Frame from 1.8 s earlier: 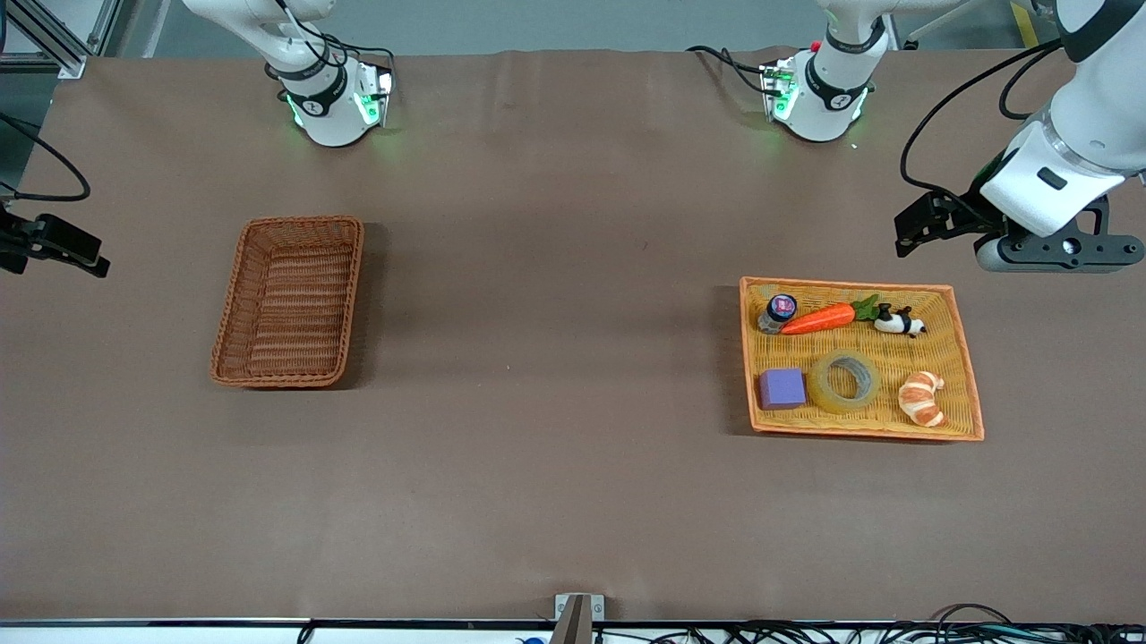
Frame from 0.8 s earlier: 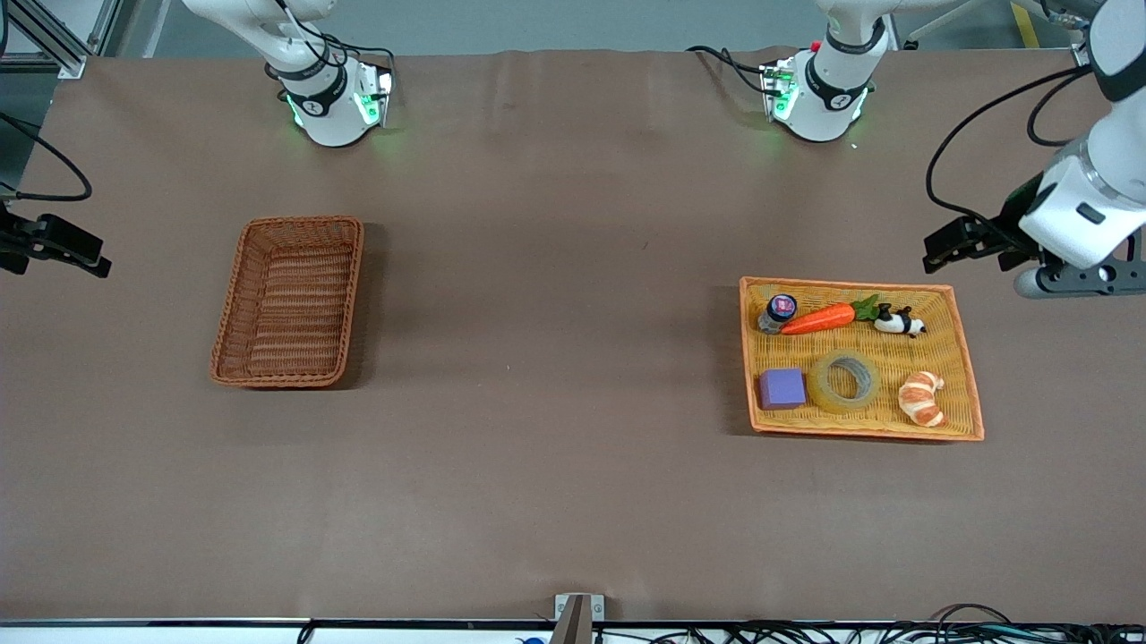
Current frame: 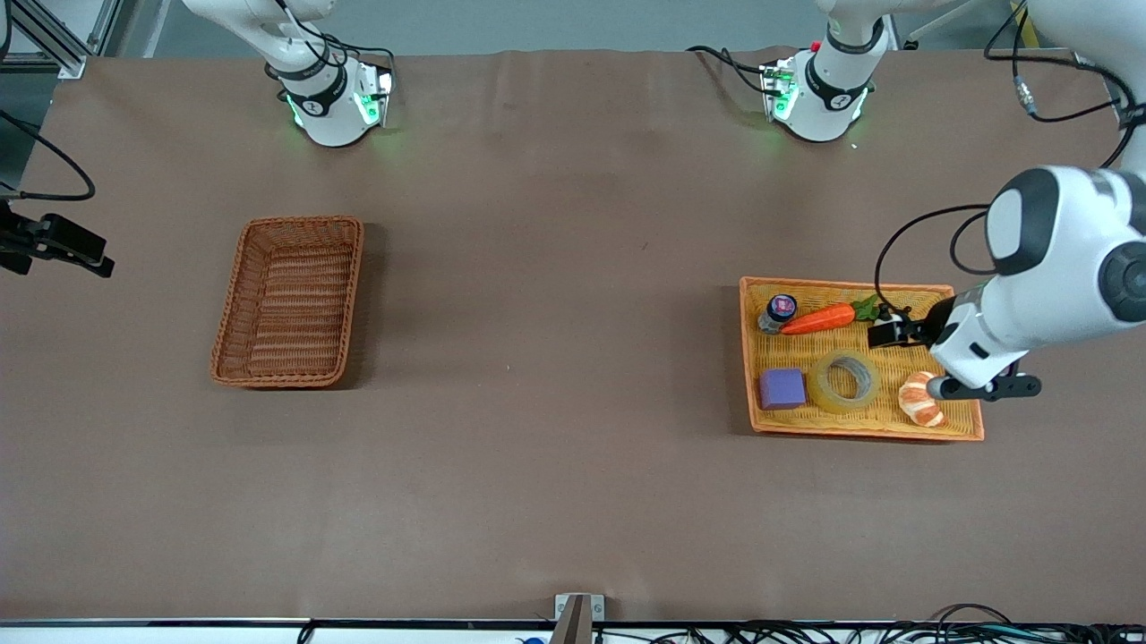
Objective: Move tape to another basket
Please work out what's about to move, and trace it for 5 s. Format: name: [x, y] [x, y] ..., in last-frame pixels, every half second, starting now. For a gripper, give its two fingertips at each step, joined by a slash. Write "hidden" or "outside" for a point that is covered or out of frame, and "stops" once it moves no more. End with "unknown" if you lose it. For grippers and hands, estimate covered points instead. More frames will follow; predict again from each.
yellow tape roll: [843, 381] [843, 381] [843, 381] [843, 381] [840, 379] [837, 376] [835, 374] [724, 364] [608, 353] [516, 345] [512, 344]
robot's left gripper: [871, 344]/[926, 341] [863, 370]/[915, 368] [858, 379]/[907, 377] [844, 379]/[891, 375] [853, 379]/[882, 376] [871, 391]/[882, 390] [862, 376]/[876, 376] [717, 359]/[730, 359] [582, 349]/[594, 349] [534, 343]/[545, 341] [529, 343]/[540, 341]
robot's right gripper: [31, 267]/[107, 270] [31, 267]/[106, 270] [29, 267]/[105, 271] [29, 268]/[104, 271] [27, 268]/[103, 271] [25, 269]/[101, 273] [20, 274]/[97, 277] [20, 274]/[97, 277] [26, 273]/[102, 277] [85, 294]/[155, 295] [214, 325]/[273, 326]

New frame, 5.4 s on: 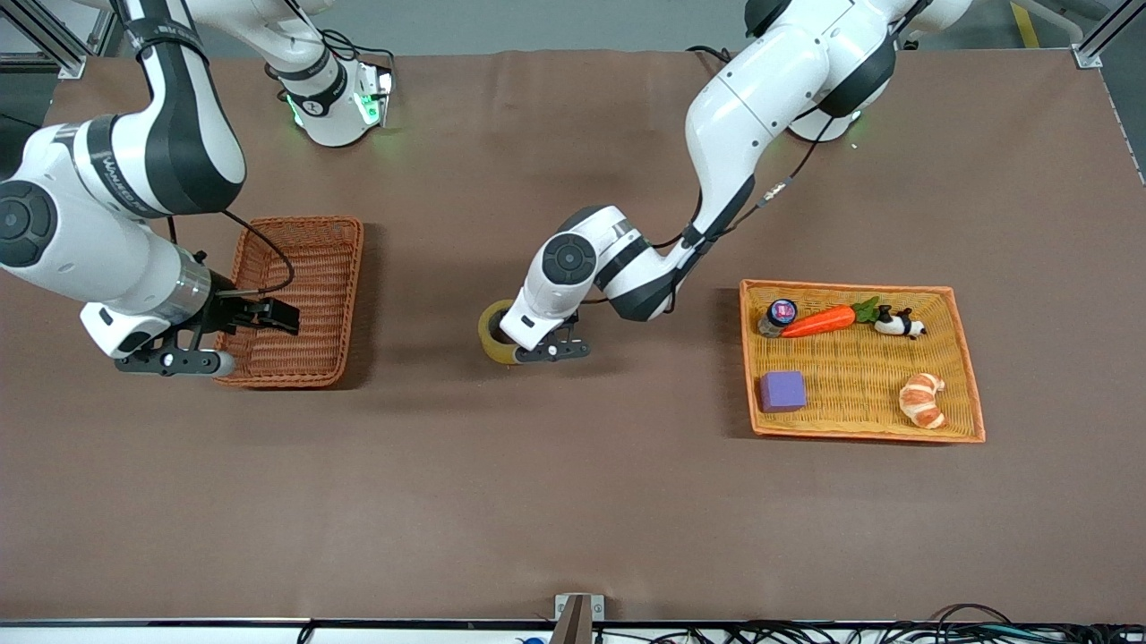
yellow tape roll: [508, 333] [509, 335] [510, 338] [510, 338] [510, 338] [504, 336] [487, 331] [397, 312] [306, 293] [290, 288] [296, 288]
robot's left gripper: [523, 328]/[537, 327] [527, 360]/[566, 355] [634, 366]/[690, 353] [706, 362]/[767, 352] [803, 333]/[871, 327] [873, 277]/[946, 279] [917, 262]/[987, 263] [918, 266]/[988, 265] [931, 280]/[1003, 280] [936, 260]/[1011, 261] [943, 264]/[1018, 263]
robot's right gripper: [236, 328]/[293, 328] [312, 339]/[364, 337] [422, 340]/[471, 342] [460, 340]/[506, 339] [466, 337]/[508, 336] [487, 333]/[502, 333] [459, 333]/[470, 333] [311, 318]/[323, 317] [248, 297]/[260, 295] [264, 290]/[275, 288] [269, 289]/[281, 287]

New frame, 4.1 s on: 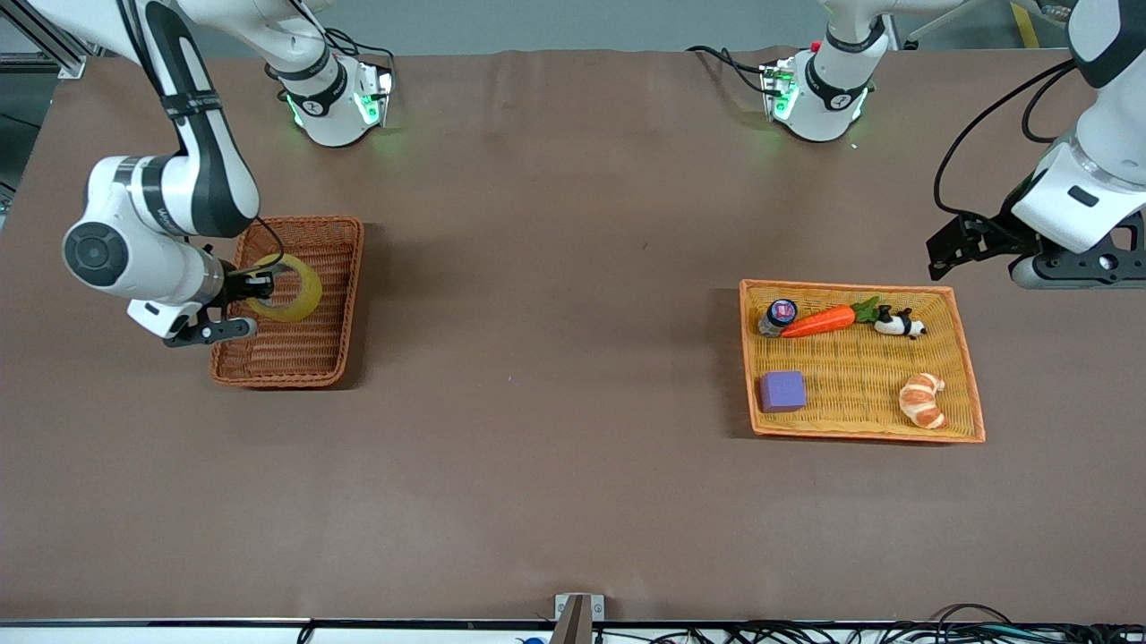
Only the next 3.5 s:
robot's left gripper: [934, 275]/[1007, 275] [937, 260]/[1012, 261] [948, 260]/[1023, 259] [954, 249]/[1030, 248] stops
robot's right gripper: [253, 294]/[264, 292] [267, 288]/[278, 286] [265, 291]/[282, 288] [204, 320]/[256, 310] [111, 338]/[175, 330] [28, 270]/[104, 269] [18, 270]/[96, 268] [40, 277]/[113, 275]

